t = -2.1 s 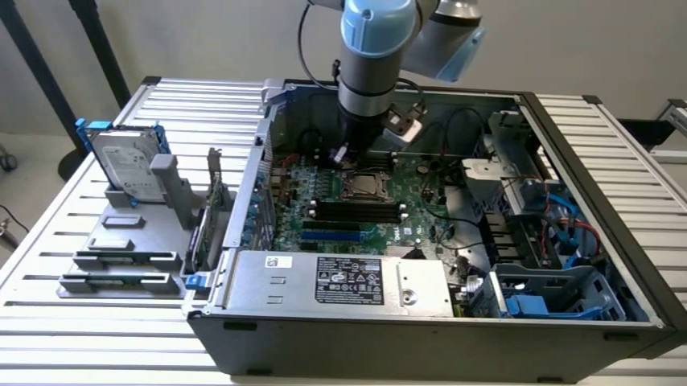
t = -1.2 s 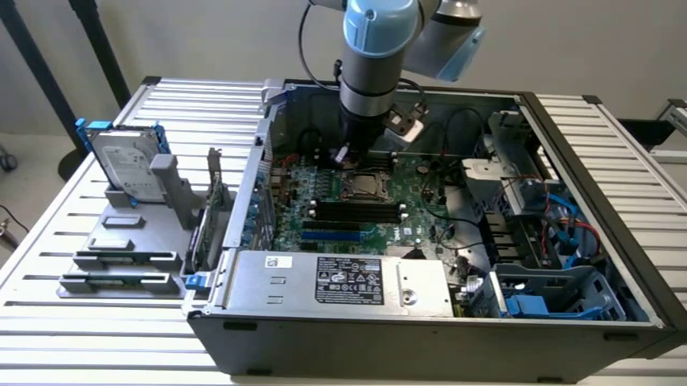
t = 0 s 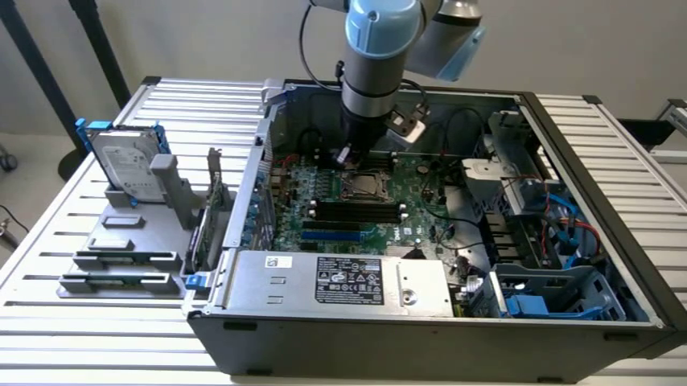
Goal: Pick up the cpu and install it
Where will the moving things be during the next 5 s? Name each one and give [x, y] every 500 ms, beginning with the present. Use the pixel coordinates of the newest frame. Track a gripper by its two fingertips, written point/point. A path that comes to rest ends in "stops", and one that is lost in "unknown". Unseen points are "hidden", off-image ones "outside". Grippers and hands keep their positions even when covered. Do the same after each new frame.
gripper: [357, 167]/[357, 167] [358, 167]/[358, 167] [359, 167]/[360, 167] [360, 167]/[361, 167] [361, 168]/[361, 167] [362, 168]/[362, 168] [364, 168]/[364, 168] [366, 168]/[367, 168] [369, 169]/[369, 168] stops

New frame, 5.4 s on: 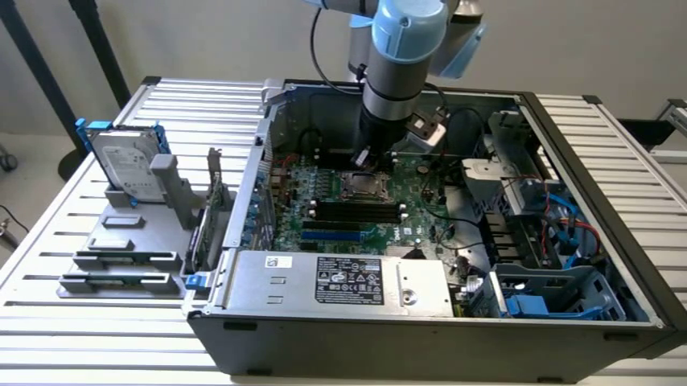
gripper: [372, 169]/[372, 169] [372, 167]/[372, 166] [372, 164]/[373, 163] [372, 163]/[373, 163] [371, 165]/[371, 164] [368, 168]/[368, 168] [366, 171]/[366, 171] [365, 173]/[365, 173] [359, 174]/[359, 174] [349, 176]/[349, 176] [347, 181]/[348, 181]

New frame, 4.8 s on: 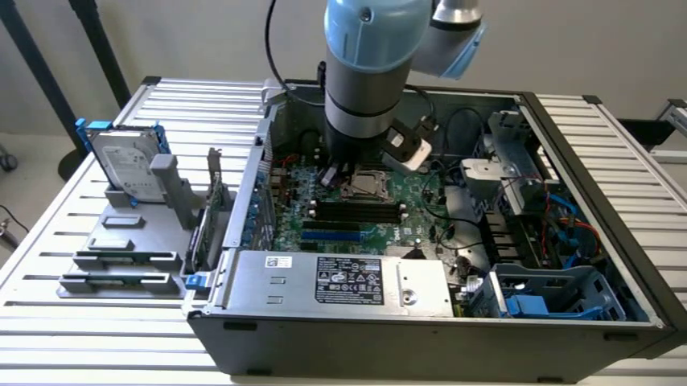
gripper: [348, 180]/[348, 179] [347, 183]/[347, 183] [345, 186]/[345, 186] [341, 186]/[341, 186] [341, 187]/[341, 187] [340, 190]/[340, 190] [339, 192]/[339, 192] stops

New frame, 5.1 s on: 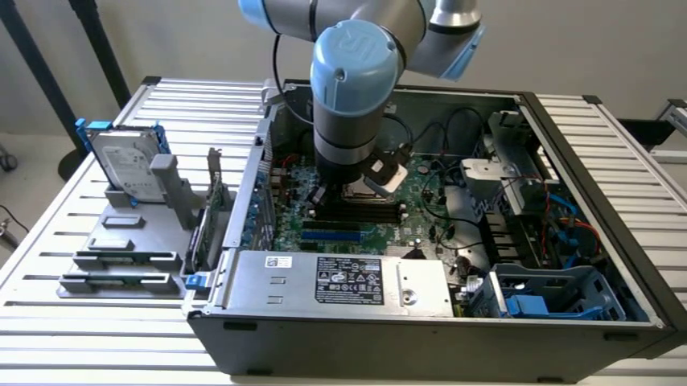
gripper: [338, 196]/[338, 196] [337, 196]/[338, 196] [337, 193]/[337, 193] [337, 186]/[337, 186] [336, 177]/[337, 177] [335, 172]/[335, 172] [334, 169]/[334, 169] [332, 166]/[332, 165] stops

